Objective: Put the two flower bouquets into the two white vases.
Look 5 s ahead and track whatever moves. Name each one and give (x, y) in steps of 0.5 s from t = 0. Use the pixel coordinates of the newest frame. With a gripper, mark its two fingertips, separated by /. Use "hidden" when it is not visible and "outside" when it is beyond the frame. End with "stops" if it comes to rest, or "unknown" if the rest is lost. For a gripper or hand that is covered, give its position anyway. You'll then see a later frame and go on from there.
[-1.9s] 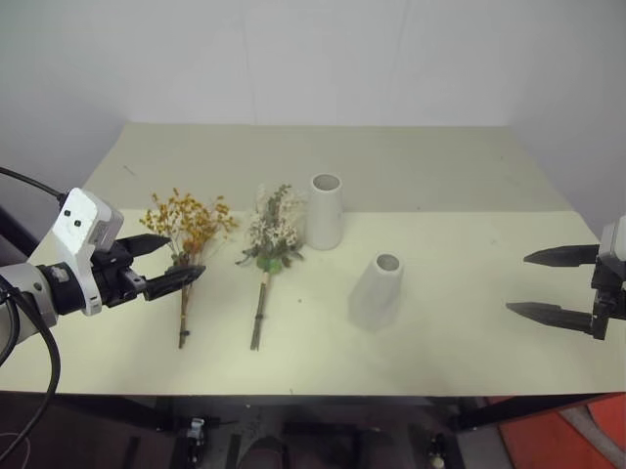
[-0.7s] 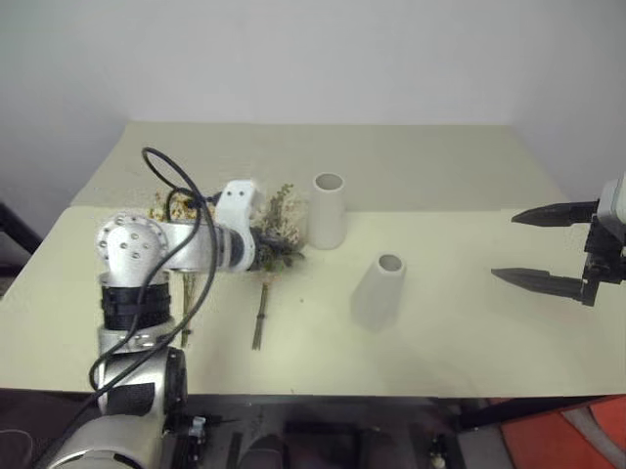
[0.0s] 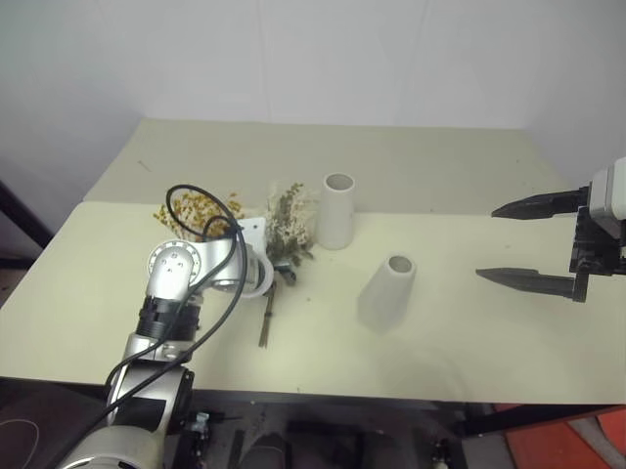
pink and white flower bouquet: (275, 249) (275, 249) (257, 195) (238, 140) (216, 77) (208, 34) (213, 11) (241, 25) (279, 43) (306, 54) (326, 70)
left gripper: (285, 268)/(294, 278) (292, 279)/(296, 282) (279, 238)/(283, 241) (266, 196)/(271, 199) (251, 138)/(256, 140) (244, 82)/(250, 81) (249, 49)/(255, 47) (276, 60)/(282, 58) (307, 80)/(313, 79) (328, 96)/(334, 95) (338, 117)/(346, 118)
right gripper: (491, 214)/(475, 272) (488, 221)/(472, 277) (495, 217)/(477, 271) (501, 214)/(481, 266) (493, 209)/(470, 260) (476, 205)/(448, 252) (467, 204)/(436, 250) (473, 208)/(438, 254) (481, 214)/(442, 259) (490, 216)/(448, 263) (488, 215)/(445, 263)

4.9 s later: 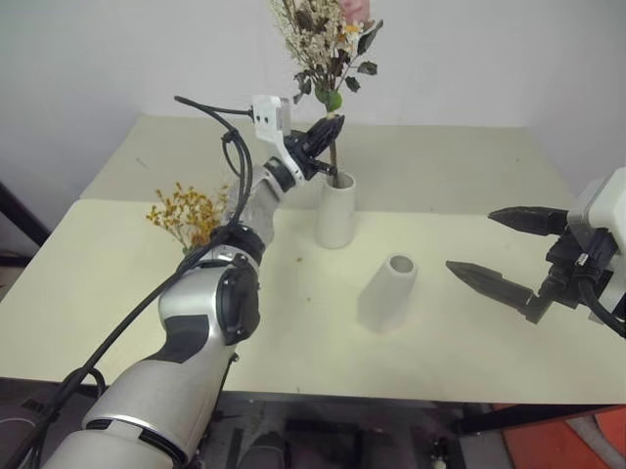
pink and white flower bouquet: (326, 68) (325, 77) (325, 86) (313, 115) (306, 121) (300, 120) stops
yellow flower bouquet: (197, 246) (197, 246) (197, 246) (197, 246) (197, 246) (197, 246) (197, 246) (197, 246) (197, 246) (193, 246) (187, 234)
left gripper: (339, 115)/(345, 116) (334, 124)/(351, 127) (329, 133)/(356, 137) (320, 158)/(353, 168) (308, 154)/(341, 166) (266, 178)/(297, 193) (218, 212)/(249, 229) (187, 251)/(224, 256) (182, 251)/(212, 258) (199, 250)/(221, 259) (203, 253)/(218, 260)
right gripper: (488, 215)/(445, 263) (490, 215)/(447, 261) (492, 215)/(449, 260) (494, 213)/(450, 257) (493, 210)/(451, 253) (477, 206)/(440, 250) (455, 204)/(424, 250) (407, 217)/(389, 261) (382, 207)/(371, 259) (389, 201)/(375, 255) (396, 201)/(380, 253)

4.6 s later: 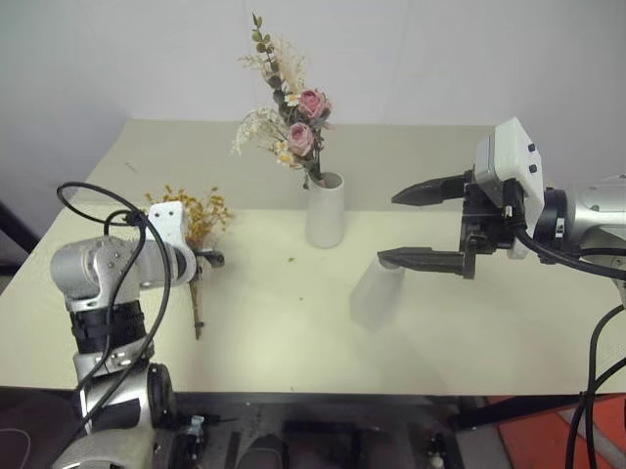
pink and white flower bouquet: (295, 119) (295, 119) (295, 119) (295, 119) (295, 119) (295, 119) (300, 119) (305, 119) (308, 121) (310, 123) (312, 127)
yellow flower bouquet: (192, 246) (185, 231) (179, 216) (181, 155) (287, 83) (393, 10) (401, 58) (425, 88) (439, 99) (448, 106) (448, 124)
left gripper: (203, 250)/(223, 260) (203, 253)/(217, 260) (202, 256)/(210, 260) (213, 209)/(219, 211) (312, 104)/(317, 106) (410, 0)/(415, 0) (414, 121)/(417, 124) (432, 170)/(435, 174) (435, 184)/(438, 187) (431, 202)/(433, 205) (430, 220)/(432, 227)
right gripper: (391, 200)/(377, 254) (397, 201)/(381, 253) (403, 201)/(385, 252) (417, 205)/(396, 255) (456, 215)/(426, 263) (496, 226)/(456, 272) (496, 244)/(454, 290) (496, 248)/(454, 291) (498, 247)/(454, 288) (501, 244)/(456, 285) (503, 243)/(457, 283)

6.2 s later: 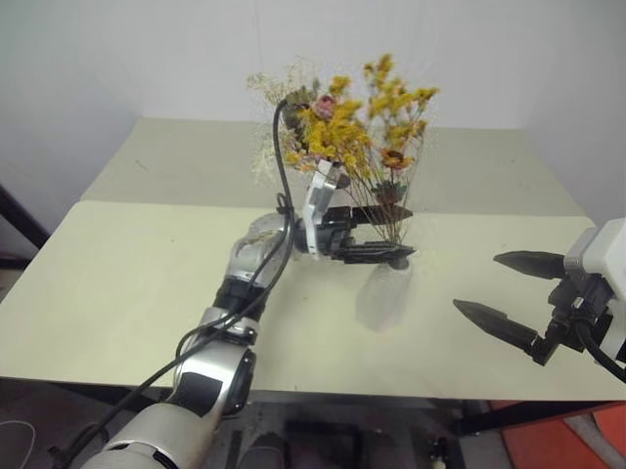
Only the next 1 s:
yellow flower bouquet: (377, 164) (401, 191) (413, 203)
left gripper: (413, 213)/(416, 251) (411, 221)/(408, 261) (366, 234)/(363, 273)

